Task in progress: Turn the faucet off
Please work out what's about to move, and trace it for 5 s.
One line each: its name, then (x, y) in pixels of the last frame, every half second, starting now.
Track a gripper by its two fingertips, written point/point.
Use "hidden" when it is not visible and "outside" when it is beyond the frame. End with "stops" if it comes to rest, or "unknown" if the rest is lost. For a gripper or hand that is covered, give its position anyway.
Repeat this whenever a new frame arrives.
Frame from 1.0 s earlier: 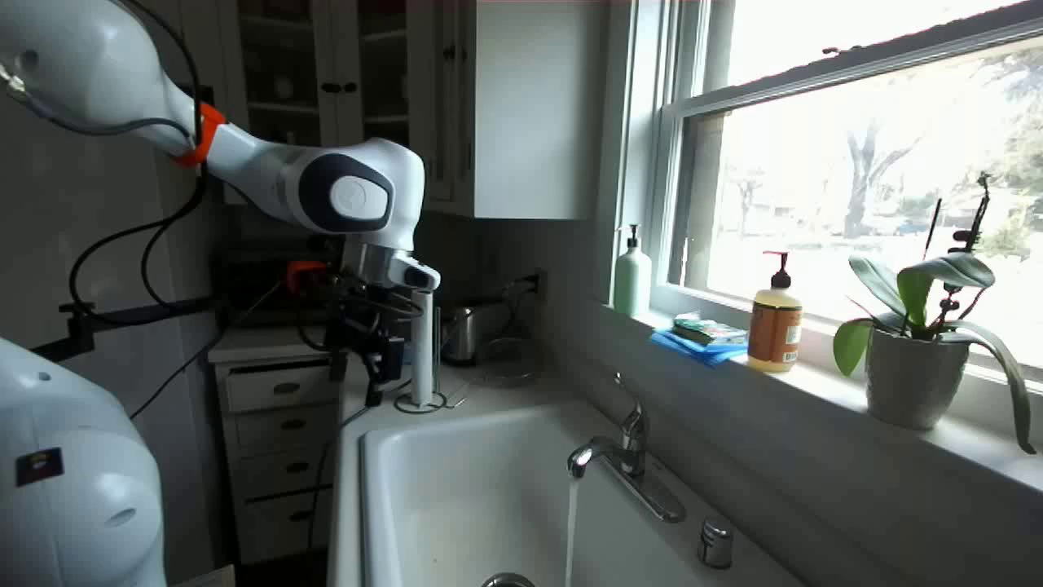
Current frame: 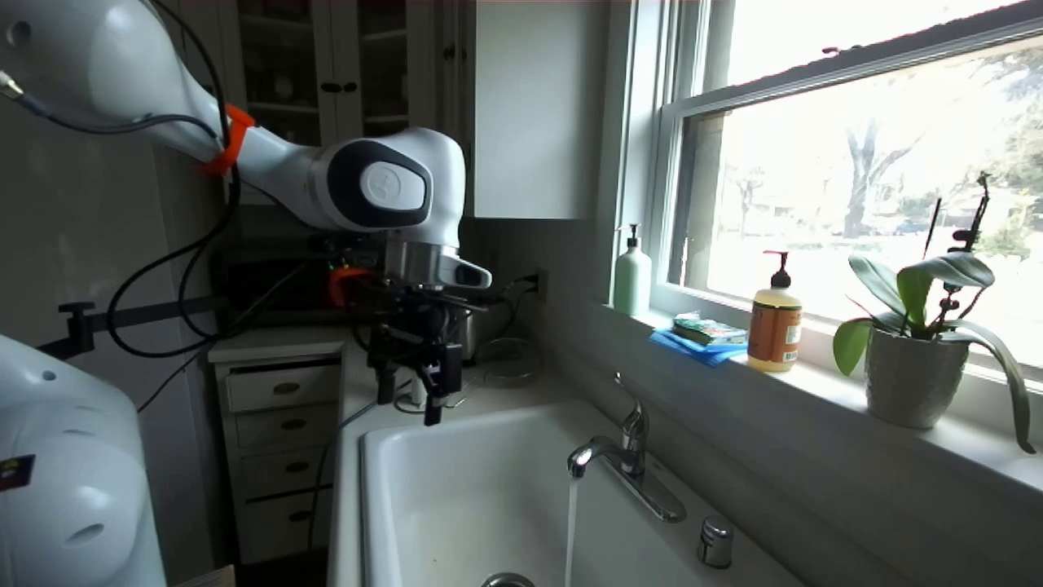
gripper: (432, 422)/(389, 403) (499, 417)/(446, 403) (555, 384)/(505, 371) (577, 369)/(532, 357) (577, 368)/(533, 356) (594, 364)/(550, 352) (620, 360)/(578, 351) (633, 363)/(608, 358) (627, 369)/(624, 368) (631, 375)/(630, 375) (625, 382)/(625, 382)

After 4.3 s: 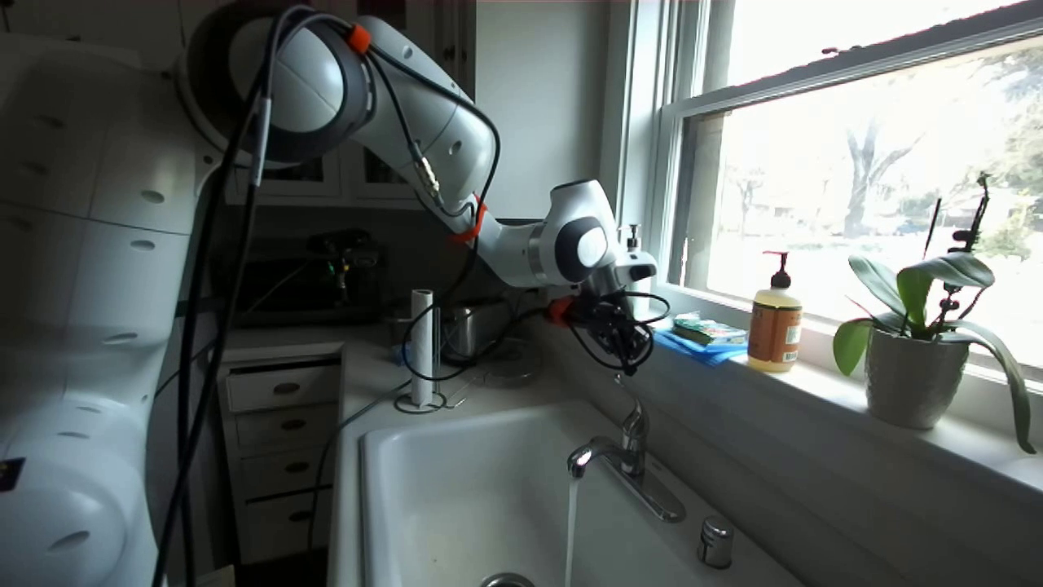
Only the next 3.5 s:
gripper: (631, 372)/(631, 372) (627, 379)/(626, 379) (621, 393)/(621, 393) (616, 408)/(615, 407) (616, 405)/(616, 405) (623, 376)/(609, 373) (621, 354)/(584, 349) (612, 347)/(566, 338)

